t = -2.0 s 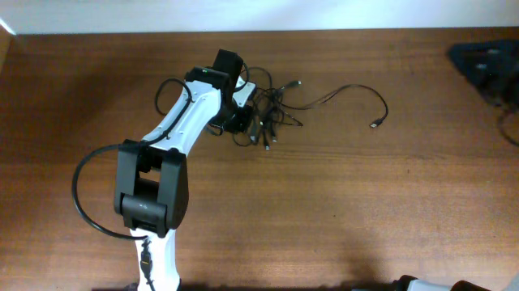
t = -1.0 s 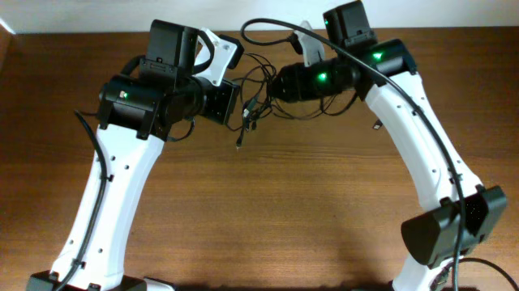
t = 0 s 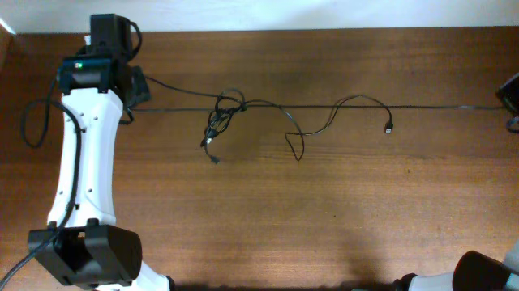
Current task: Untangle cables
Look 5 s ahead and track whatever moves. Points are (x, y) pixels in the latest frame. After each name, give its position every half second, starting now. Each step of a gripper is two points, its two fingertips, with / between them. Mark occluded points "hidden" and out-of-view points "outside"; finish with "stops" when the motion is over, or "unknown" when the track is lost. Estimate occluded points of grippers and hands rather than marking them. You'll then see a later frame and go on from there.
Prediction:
thin black cable: (227, 116) (231, 146) (234, 160) (235, 161) (235, 161) (276, 100) (290, 94) (252, 71) (219, 91) (248, 116) (253, 120)
long black USB cable: (292, 108) (282, 135) (278, 147) (279, 148) (279, 148) (288, 101) (280, 99) (281, 76) (272, 89) (296, 128) (324, 144)
black USB cable: (308, 121) (307, 132) (307, 136) (307, 136) (307, 136) (324, 105) (334, 107) (306, 93) (268, 101) (292, 111) (294, 111)
robot's left gripper: (122, 98)/(122, 98) (194, 93)/(195, 94) (237, 145)/(261, 160) (262, 109)/(272, 115) (236, 145)/(249, 145) (274, 85)/(274, 85) (286, 64)/(286, 64) (163, 33)/(163, 33) (152, 59)/(152, 59) (205, 82)/(230, 82) (261, 119)/(277, 118)
robot's right gripper: (510, 99)/(510, 99) (363, 93)/(397, 101) (367, 108)/(406, 118) (368, 115)/(407, 124) (368, 117)/(408, 126) (348, 97)/(378, 109) (294, 61)/(311, 75) (374, 96)/(374, 96) (480, 59)/(480, 59) (399, 81)/(423, 91) (420, 79)/(466, 98)

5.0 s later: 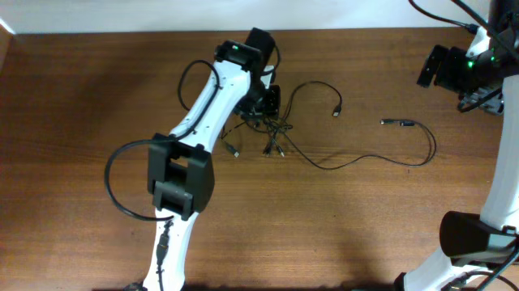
thin black cable: (253, 120) (255, 129) (259, 114) (269, 97) (264, 93) (267, 93) (261, 93) (255, 94) (253, 93) (242, 88) (235, 90)
long black USB cable: (324, 144) (326, 144) (322, 140) (318, 132) (316, 132) (313, 132) (307, 133) (301, 133) (299, 132) (290, 128) (282, 128)
black USB cable: (294, 111) (294, 112) (293, 104) (297, 94) (295, 94) (297, 94) (290, 93) (283, 92) (280, 91) (272, 90) (265, 93)
robot's left gripper: (261, 119)/(277, 118) (262, 136)/(268, 135) (272, 85)/(272, 85) (276, 69)/(276, 69) (274, 71)/(274, 71) (237, 51)/(237, 51) (257, 57)/(257, 57) (271, 63)/(271, 63) (271, 64)/(271, 64) (213, 49)/(213, 49) (243, 53)/(243, 53)
robot's right gripper: (420, 79)/(466, 98) (420, 82)/(466, 100) (371, 71)/(405, 82) (287, 78)/(294, 80) (281, 70)/(297, 75) (328, 98)/(328, 98) (282, 68)/(294, 77) (287, 89)/(306, 103) (272, 104)/(288, 113) (333, 95)/(333, 95) (298, 83)/(315, 86)

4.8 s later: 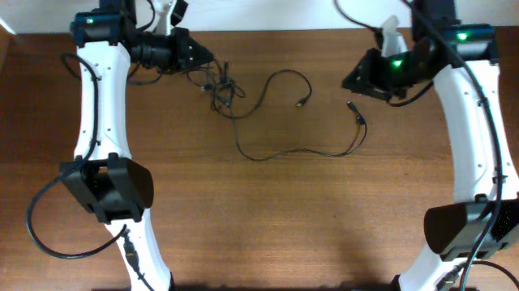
thin black cable: (221, 86) (256, 95) (250, 95) (251, 95) (251, 106) (253, 117) (259, 131) (263, 135) (263, 104) (263, 96) (265, 90)
long black USB cable: (276, 126) (290, 131) (285, 129) (285, 129) (285, 137) (286, 144) (288, 150) (290, 150) (287, 133) (286, 126) (287, 120)
black USB cable: (259, 92) (273, 94) (270, 93) (270, 93) (273, 96) (276, 100) (279, 106) (281, 108) (281, 99) (281, 97) (284, 95)
robot's left gripper: (212, 57)/(212, 57) (263, 56)/(263, 56) (263, 56)/(263, 56) (259, 57)/(262, 55) (249, 96)/(265, 102) (251, 105)/(263, 112) (262, 129)/(268, 132) (269, 137)/(269, 137) (279, 83)/(279, 83) (282, 72)/(282, 72) (268, 67)/(269, 66)
robot's right gripper: (344, 84)/(351, 87) (277, 87)/(294, 90) (266, 88)/(278, 92) (267, 84)/(267, 84) (313, 98)/(316, 98) (314, 98)/(318, 99) (314, 98)/(319, 100) (314, 99)/(319, 100) (288, 88)/(296, 90) (283, 86)/(283, 86) (323, 52)/(323, 52)

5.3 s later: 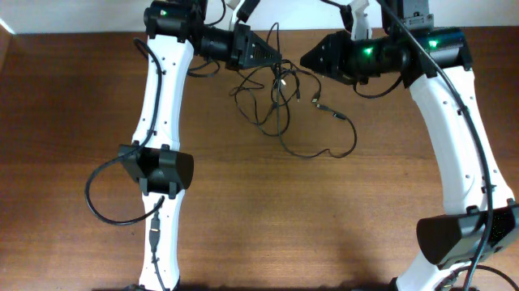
thin black cable: (267, 87) (268, 88) (268, 90) (269, 92) (257, 109) (256, 116) (259, 123) (263, 128) (277, 117) (299, 74) (299, 67)
long black USB cable: (288, 117) (286, 117) (283, 118) (281, 118) (262, 129) (258, 133) (261, 134) (265, 136) (271, 132) (274, 116) (272, 113)
black USB cable: (286, 93) (287, 92) (288, 91) (289, 91) (287, 103) (288, 107) (288, 107) (291, 109) (297, 105) (304, 92) (304, 91)
robot's left gripper: (281, 56)/(281, 56) (285, 52)/(285, 52) (287, 49)/(287, 49) (291, 52)/(291, 52) (278, 54)/(282, 53) (234, 75)/(243, 73) (262, 128)/(267, 131) (268, 138)/(274, 141) (274, 141)/(274, 141) (299, 57)/(299, 57) (304, 48)/(304, 48)
robot's right gripper: (302, 60)/(313, 66) (286, 57)/(295, 62) (275, 53)/(280, 58) (263, 55)/(268, 60) (289, 37)/(288, 40) (321, 66)/(335, 76) (341, 74)/(363, 85) (341, 75)/(364, 87) (341, 76)/(364, 87) (311, 65)/(329, 75) (303, 68)/(315, 78)

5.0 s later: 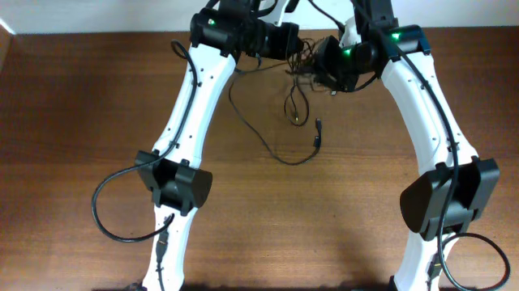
thin black cable: (298, 67) (267, 59) (261, 67) (239, 70) (212, 66) (239, 58) (204, 60) (81, 131) (37, 211) (47, 182) (44, 189)
long black USB cable: (272, 113) (259, 115) (259, 123) (255, 128) (247, 134) (299, 114) (352, 109) (357, 109) (357, 109) (355, 109) (344, 113)
black USB cable: (304, 91) (297, 89) (303, 94) (299, 96) (292, 98) (331, 107) (396, 116) (389, 125) (389, 125) (385, 125) (370, 127)
robot's left gripper: (302, 46)/(302, 46) (295, 45)/(295, 45) (243, 20)/(243, 20) outside (170, 1)/(170, 1) (149, 21)/(149, 21) (85, 38)/(85, 38) outside outside (23, 207)/(23, 207) (8, 185)/(36, 149)
robot's right gripper: (302, 69)/(313, 78) (297, 63)/(308, 71) (361, 80)/(373, 88) (299, 83)/(316, 88) (227, 96)/(245, 94) (335, 64)/(335, 64) (481, 71)/(481, 71) (453, 73)/(453, 73) (451, 81)/(451, 81) (451, 82)/(451, 82) (418, 81)/(418, 81)

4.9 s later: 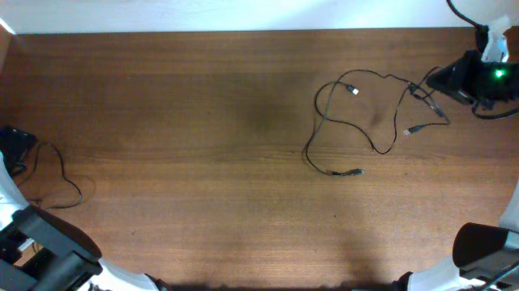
thin black cable: (47, 186) (34, 200) (39, 202) (39, 202) hidden (39, 202) stops
long black USB cable: (352, 109) (312, 128) (320, 134) (272, 101) (195, 109) (219, 144) (230, 161) (229, 162) (228, 162) (226, 141) (225, 120)
black USB cable: (380, 125) (327, 136) (330, 139) (324, 117) (315, 120) (313, 123) (313, 123) (313, 122) (313, 122) (294, 113) (277, 104)
robot's left gripper: outside/(23, 153) (137, 92)/(166, 84) (271, 86)/(285, 112) (246, 62)/(246, 62) (97, 20)/(97, 20) (195, 102)/(195, 102) (257, 150)/(261, 152) (249, 135)/(260, 140) (247, 137)/(255, 142) (233, 80)/(233, 80) (249, 68)/(249, 68)
robot's right gripper: (427, 81)/(427, 81) (284, 104)/(285, 104) (295, 107)/(295, 107) (340, 103)/(340, 103) (377, 106)/(377, 106) (344, 98)/(381, 110) (344, 98)/(381, 110) (346, 98)/(383, 109) (346, 99)/(383, 109) (346, 99)/(383, 109) (255, 63)/(274, 77)

